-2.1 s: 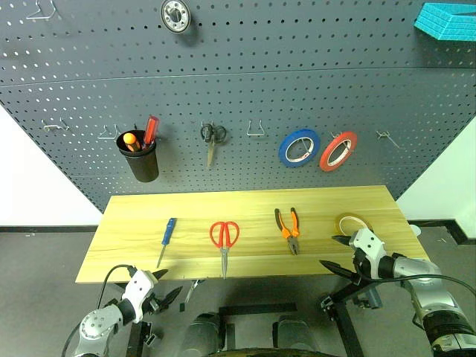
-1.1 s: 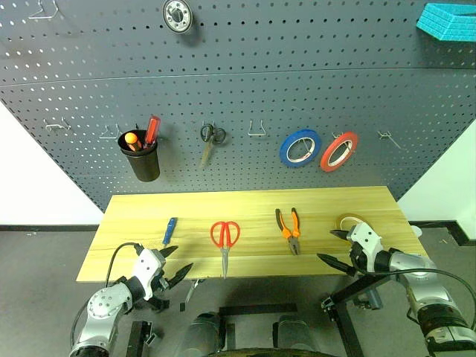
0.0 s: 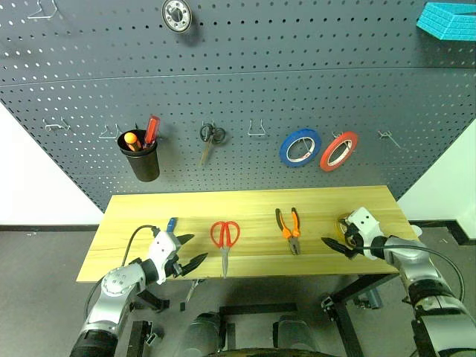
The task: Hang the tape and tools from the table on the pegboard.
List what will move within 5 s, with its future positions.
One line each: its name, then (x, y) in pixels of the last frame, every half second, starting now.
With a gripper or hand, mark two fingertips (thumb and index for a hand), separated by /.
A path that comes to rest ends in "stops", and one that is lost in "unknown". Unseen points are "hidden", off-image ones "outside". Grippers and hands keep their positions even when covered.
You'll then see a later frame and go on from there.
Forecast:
yellow tape roll: (354, 227) (353, 225) (351, 223) (350, 222) (348, 223) (351, 213) (374, 177) (388, 150) (385, 147) (375, 138) (370, 136)
orange and black pliers: (289, 231) (287, 229) (286, 227) (286, 226) (288, 225) (289, 225) (289, 225) (286, 224) (285, 224) (283, 224) (280, 224)
red-handled scissors: (225, 244) (223, 243) (221, 242) (220, 241) (222, 239) (223, 239) (223, 239) (221, 239) (220, 239) (219, 239) (216, 239)
blue screwdriver: (167, 239) (164, 239) (162, 238) (161, 238) (162, 235) (163, 234) (163, 235) (161, 236) (160, 237) (158, 237) (155, 239)
left gripper: (195, 235)/(208, 253) (234, 232)/(244, 252) (254, 229)/(262, 252) (246, 229)/(256, 251) (237, 229)/(248, 251) (236, 215)/(249, 237) (244, 194)/(259, 215) (252, 183)/(267, 204) (247, 185)/(263, 206) (225, 195)/(239, 213) (200, 224)/(210, 242)
right gripper: (338, 220)/(321, 238) (339, 219)/(325, 236) (337, 219)/(326, 238) (334, 218)/(323, 239) (331, 220)/(323, 236) (341, 217)/(336, 225) (366, 190)/(361, 197) (377, 161)/(372, 170) (374, 156)/(369, 163) (319, 195)/(309, 217) (283, 202)/(271, 230)
human hand: outside outside outside outside (10, 336)/(21, 350) (1, 350)/(9, 353) outside outside outside outside outside

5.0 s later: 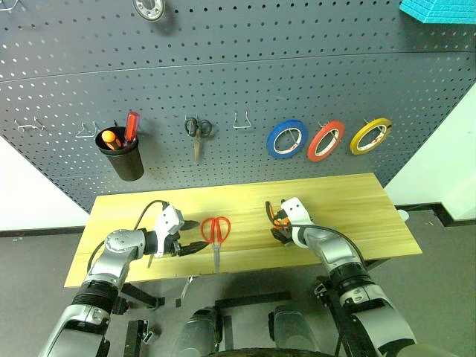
yellow tape roll: (370, 136) (370, 135) (367, 135) (367, 135) (370, 135) (377, 135) (392, 135) (400, 134) stops
orange and black pliers: (280, 224) (278, 224) (278, 224) (259, 200) (237, 135) (239, 81) (235, 69) (252, 73) (256, 83) (259, 101) (262, 101)
red-handled scissors: (216, 239) (215, 239) (214, 240) (215, 240) (215, 239) (216, 238) (221, 234) stops
blue screwdriver: (155, 239) (154, 239) (153, 240) (154, 240) (154, 240) (156, 237) (160, 232) (162, 227) stops
left gripper: (200, 224)/(210, 242) (206, 222)/(216, 241) (207, 220)/(216, 240) (191, 199)/(206, 215) (167, 167)/(189, 178) (160, 165)/(185, 175) (155, 173)/(182, 184) (155, 177)/(182, 188) (158, 176)/(185, 187) (160, 179)/(187, 189) (179, 202)/(205, 208)
right gripper: (283, 202)/(271, 230) (280, 213)/(266, 222) (279, 225)/(269, 227) (263, 198)/(254, 207) (245, 131)/(231, 148) (247, 83)/(229, 97) (245, 71)/(224, 83) (263, 72)/(241, 84) (267, 78)/(243, 94) (275, 92)/(243, 125) (281, 141)/(259, 173)

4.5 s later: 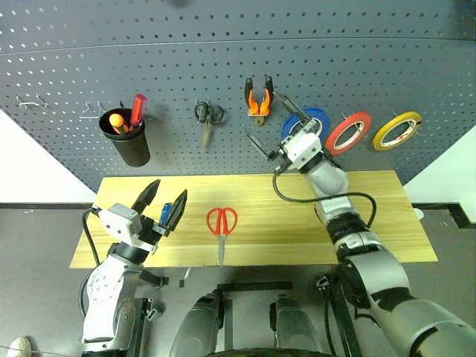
yellow tape roll: (397, 131) (399, 132) (401, 133) (401, 133) (400, 133) (400, 133) (400, 133) (398, 134) (391, 134) (381, 133) (378, 133)
orange and black pliers: (259, 101) (262, 101) (264, 101) (265, 101) (265, 102) (265, 102) (265, 102) (263, 103) (259, 105) (252, 107) (250, 108)
red-handled scissors: (222, 231) (223, 231) (223, 231) (222, 230) (217, 229) (209, 213) (191, 168) (182, 133) (196, 133) stops
left gripper: (160, 179)/(187, 189) (179, 202)/(205, 208) (199, 224)/(224, 227) (208, 232)/(228, 233) (211, 232)/(221, 233) (205, 219)/(213, 220) (187, 176)/(197, 179) (180, 142)/(192, 146) (182, 144)/(200, 149) (158, 186)/(181, 189) (148, 215)/(165, 215)
right gripper: (275, 92)/(243, 125) (281, 141)/(259, 173) (286, 189)/(275, 221) (288, 209)/(281, 241) (290, 211)/(281, 243) (293, 187)/(280, 220) (297, 150)/(279, 183) (297, 148)/(280, 180) (295, 151)/(278, 183) (291, 162)/(275, 195) (290, 175)/(274, 208)

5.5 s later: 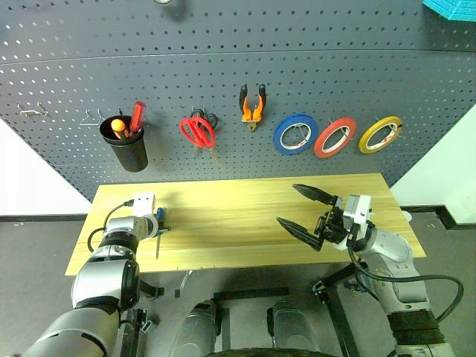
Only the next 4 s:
yellow tape roll: (381, 135) (375, 133) (385, 138) (380, 138) (375, 137) (375, 138) (375, 140) (376, 142) (376, 144)
orange and black pliers: (252, 109) (247, 109) (257, 110) (253, 111) (250, 112) (250, 112) (251, 115) (253, 118) (253, 120)
red-handled scissors: (201, 136) (190, 138) (199, 137) (202, 138) (196, 138) (196, 137) (199, 139) (201, 142) (202, 144)
blue screwdriver: (159, 230) (152, 211) (99, 91) (68, 45) (98, 91) (113, 127) (116, 130) (119, 132) (121, 135)
left gripper: (154, 220)/(163, 220) (150, 205)/(158, 205) (89, 88)/(105, 85) (54, 35)/(73, 34) (77, 65)/(96, 68) (74, 71)/(97, 73) (95, 127)/(120, 132) (116, 182)/(142, 191) (132, 230)/(159, 242)
right gripper: (292, 185)/(277, 217) (295, 176)/(278, 208) (291, 150)/(276, 184) (288, 150)/(274, 182) (288, 150)/(273, 182) (286, 151)/(271, 183) (299, 174)/(283, 203) (312, 196)/(296, 222) (330, 218)/(313, 239)

